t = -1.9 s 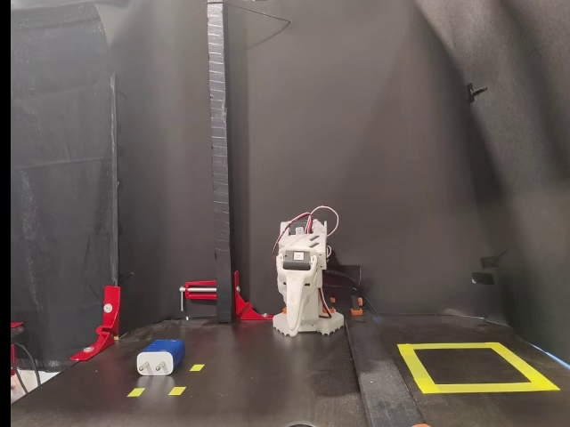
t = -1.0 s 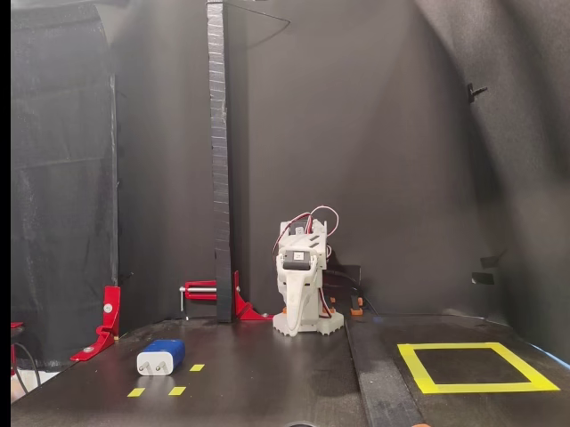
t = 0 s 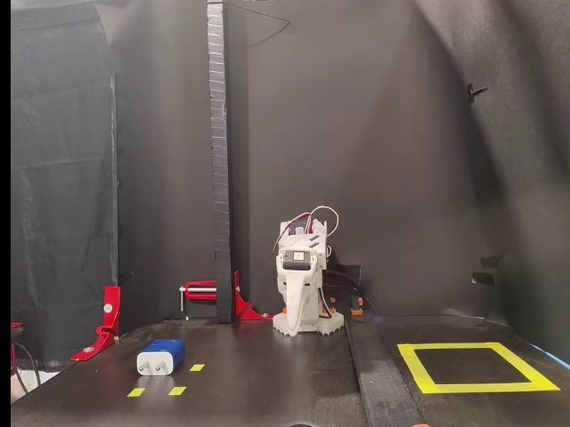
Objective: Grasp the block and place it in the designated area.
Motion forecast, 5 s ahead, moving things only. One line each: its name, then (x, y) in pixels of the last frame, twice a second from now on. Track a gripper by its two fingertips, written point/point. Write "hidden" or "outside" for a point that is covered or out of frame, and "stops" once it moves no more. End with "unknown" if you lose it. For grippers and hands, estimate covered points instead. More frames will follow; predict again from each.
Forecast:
white robot gripper: (293, 334)/(292, 332) (256, 334)/(253, 328) (219, 327)/(216, 322) (205, 323)/(201, 318) (203, 316)/(198, 311) (188, 305)/(183, 301) (171, 303)/(165, 299) (161, 307)/(155, 304) (155, 309)/(151, 308) (150, 308)/(153, 307) (151, 308)/(157, 307)

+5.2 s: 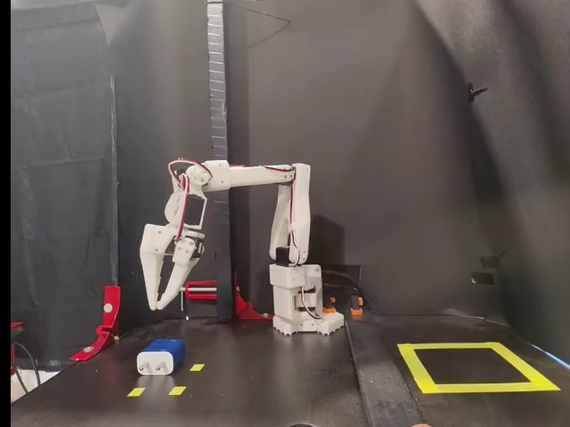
white robot gripper: (152, 309)/(159, 308) (157, 310)/(164, 310) (153, 310)/(170, 313) (150, 309)/(182, 314) (147, 312)/(206, 315) (145, 331)/(204, 333) (143, 350)/(202, 350) (142, 362)/(200, 363) (141, 363)/(192, 366) (140, 363)/(179, 367) (144, 362)/(183, 365)

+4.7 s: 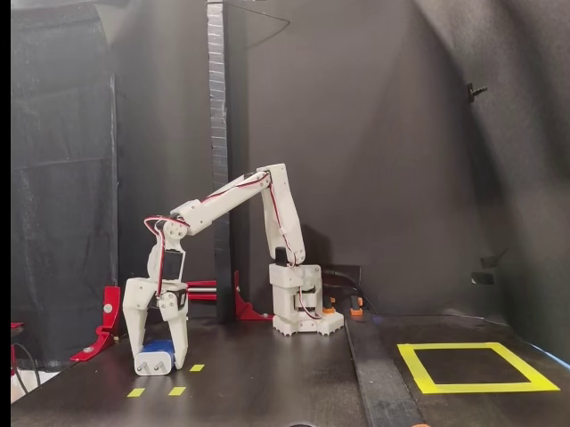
blue and white charger block: (157, 358) (163, 355) (165, 337) (167, 319) (192, 310) (261, 315) (372, 310) (434, 304) (453, 301) (458, 320) (462, 344)
white robot gripper: (140, 363)/(179, 367) (147, 361)/(186, 364) (149, 344)/(189, 345) (152, 326)/(192, 326) (176, 319)/(219, 317) (243, 328)/(292, 323) (347, 320)/(401, 316) (411, 313)/(458, 310) (429, 310)/(474, 308) (434, 328)/(479, 326) (438, 350)/(483, 349)

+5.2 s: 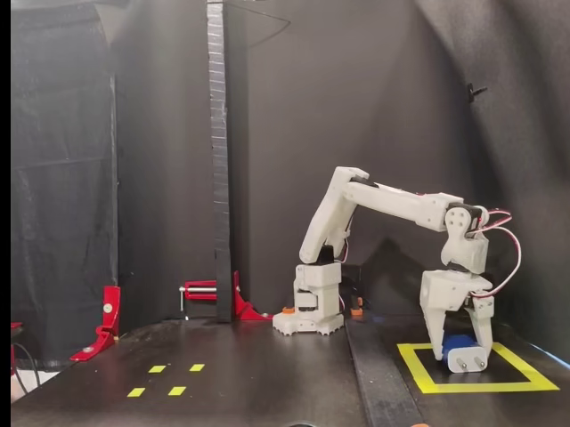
white robot gripper: (439, 359)/(484, 358) (439, 359)/(484, 359) (436, 362)/(514, 351) (432, 343)/(510, 333) (425, 309)/(502, 293) (424, 299)/(458, 299) (426, 299)/(434, 298) (434, 300)/(441, 299) (434, 305)/(440, 305) (386, 320)/(390, 321) (292, 331)/(293, 333)

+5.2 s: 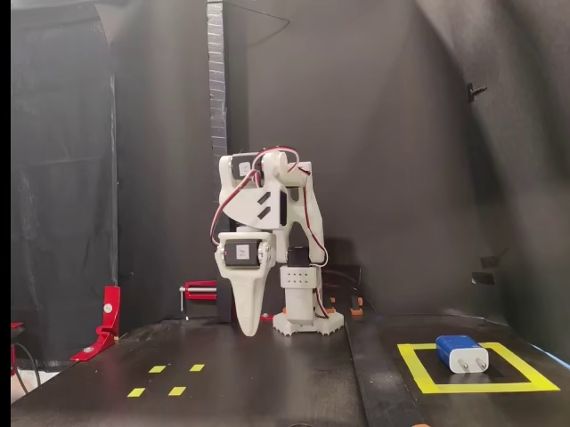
white robot gripper: (250, 333)/(249, 334) (249, 289)/(247, 287) (255, 257)/(253, 251) (279, 291)/(278, 286) (291, 323)/(290, 320) (296, 332)/(295, 330) stops

